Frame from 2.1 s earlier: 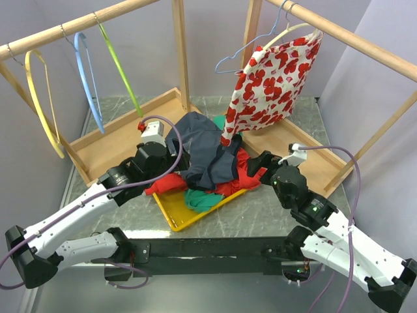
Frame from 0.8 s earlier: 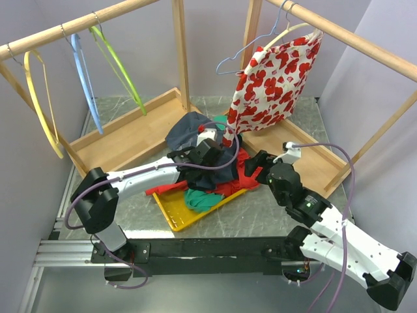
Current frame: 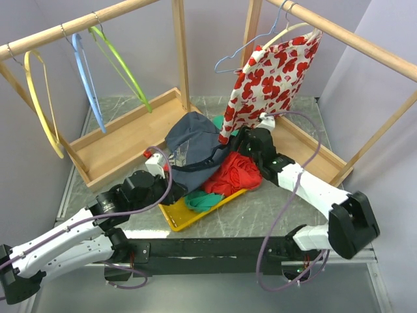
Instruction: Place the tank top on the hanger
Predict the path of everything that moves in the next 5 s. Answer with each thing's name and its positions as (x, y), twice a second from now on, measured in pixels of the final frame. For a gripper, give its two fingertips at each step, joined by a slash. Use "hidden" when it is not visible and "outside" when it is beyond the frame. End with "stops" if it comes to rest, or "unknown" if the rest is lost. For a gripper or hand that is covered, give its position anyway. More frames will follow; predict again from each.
navy tank top: (195, 152) (196, 156) (196, 158) (196, 158) (199, 137) (202, 112) (204, 96) (204, 117) (206, 166) stops
robot's left gripper: (186, 191)/(186, 191) (186, 201)/(188, 201) (169, 193)/(183, 189) (172, 190)/(181, 187) (182, 170)/(182, 170) (153, 79)/(153, 79) (128, 24)/(128, 24) (155, 45)/(155, 45) (186, 174)/(186, 174) (181, 173)/(198, 174) (186, 122)/(205, 127)
robot's right gripper: (232, 140)/(246, 144) (229, 145)/(241, 148) (234, 143)/(234, 143) (230, 142)/(230, 142) (233, 133)/(233, 133) (257, 66)/(257, 66) (285, 3)/(285, 3) (267, 43)/(267, 43) (242, 168)/(242, 168) (238, 163)/(250, 167) (241, 159)/(253, 163)

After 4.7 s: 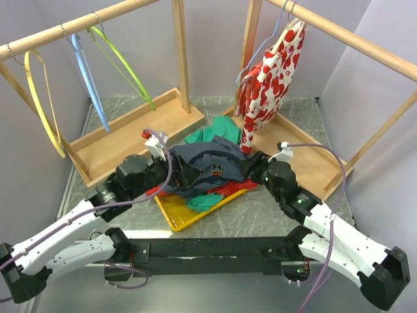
lime green hanger: (121, 67) (121, 67) (119, 67) (121, 67) (117, 67) (126, 61) (152, 90) (169, 135) (173, 168) (174, 182) (178, 180)
robot's left gripper: (186, 166)/(203, 171) (159, 80)/(183, 74) (96, 52)/(122, 35) (106, 61)/(126, 52) (114, 61)/(116, 60) (130, 52)/(133, 52) (155, 78)/(158, 77) (167, 134)/(170, 135) (168, 169)/(169, 170) (171, 179)/(172, 181) (176, 176)/(178, 178)

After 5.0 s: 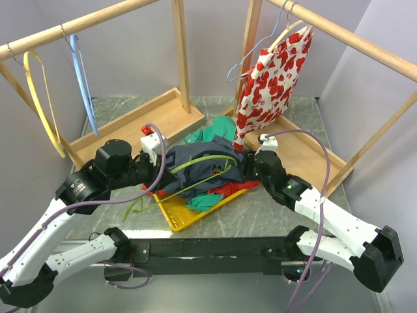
lime green hanger: (179, 180) (181, 179) (186, 177) (197, 171) (210, 164) (223, 161) (231, 165) (232, 166) (232, 166) (232, 169) (233, 170)
robot's left gripper: (176, 176)/(178, 178) (179, 176)/(181, 177) (181, 177)/(183, 179) (190, 171)/(191, 173) (203, 165)/(204, 167) (215, 164)/(216, 166) (227, 165)/(228, 166) (227, 165)/(228, 167) (227, 166)/(228, 168) (226, 167)/(227, 169) (211, 148)/(224, 155)
robot's right gripper: (239, 166)/(249, 166) (239, 167)/(247, 167) (242, 151)/(242, 151) (240, 154)/(240, 154) (243, 150)/(243, 150) (243, 151)/(243, 151) (241, 156)/(254, 155) (236, 148)/(251, 146) (231, 144)/(241, 143) (237, 148)/(237, 148) (239, 149)/(239, 149)

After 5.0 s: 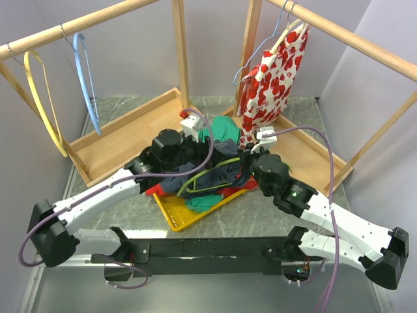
lime green hanger: (233, 170) (236, 172) (237, 173) (242, 170) (245, 167) (237, 158) (223, 151) (214, 146) (211, 146) (210, 151) (209, 154)
robot's left gripper: (211, 148)/(224, 155) (183, 159)/(192, 160) (178, 178)/(190, 180) (178, 180)/(178, 180) (175, 176)/(175, 176) (183, 161)/(183, 161) (188, 134)/(188, 134) (178, 127)/(197, 130) (175, 130)/(192, 142) (184, 151)/(194, 165) (190, 165)/(192, 167)
robot's right gripper: (239, 149)/(239, 149) (242, 152)/(242, 152) (242, 152)/(242, 152) (248, 150)/(248, 150) (251, 147)/(251, 147) (245, 144)/(245, 144) (226, 125)/(226, 125) (220, 121)/(220, 121) (218, 123)/(218, 123) (214, 128)/(214, 128) (213, 131)/(213, 131)

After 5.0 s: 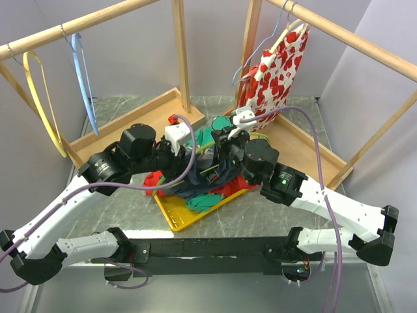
navy tank top: (202, 170) (203, 170) (201, 166) (186, 147) (178, 138) (174, 120) (174, 116) (174, 114) (173, 116) stops
lime green hanger: (208, 155) (200, 163) (188, 155) (161, 117) (149, 92) (145, 62) (148, 57) (144, 52) (142, 58) (148, 59) (148, 60)
robot's left gripper: (190, 165)/(192, 167) (186, 175)/(188, 176) (169, 169)/(171, 170) (146, 124)/(149, 124) (136, 99)/(139, 98) (135, 70)/(138, 69) (138, 63)/(141, 63) (135, 58)/(138, 58) (139, 61)/(142, 61) (117, 51)/(146, 48) (167, 94)/(191, 106)
robot's right gripper: (212, 131)/(212, 131) (199, 136)/(218, 128) (218, 143)/(237, 137) (217, 148)/(236, 143) (214, 146)/(234, 141) (217, 147)/(236, 141) (218, 145)/(237, 140) (218, 145)/(237, 140) (216, 146)/(236, 141) (215, 147)/(234, 141) (226, 152)/(245, 148)

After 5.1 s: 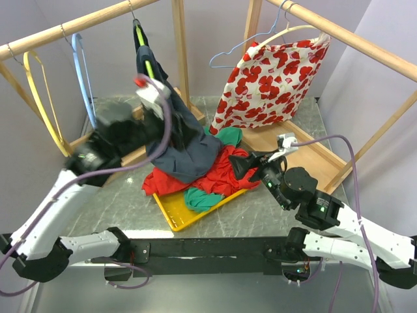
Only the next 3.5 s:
navy tank top: (173, 119) (170, 117) (169, 114) (162, 103) (153, 88) (150, 82) (151, 82) (153, 87)
lime green hanger: (147, 61) (143, 62) (143, 61) stops
robot's left gripper: (178, 118)/(200, 130) (178, 164)/(200, 171) (183, 162)/(194, 165) (182, 139)/(182, 139) (168, 109)/(168, 109) (173, 101)/(174, 101) (167, 126)/(187, 126) (182, 138)/(204, 140)
robot's right gripper: (230, 155)/(248, 151) (234, 160)/(253, 158) (232, 162)/(252, 159) (233, 162)/(252, 159) (228, 163)/(248, 160) stops

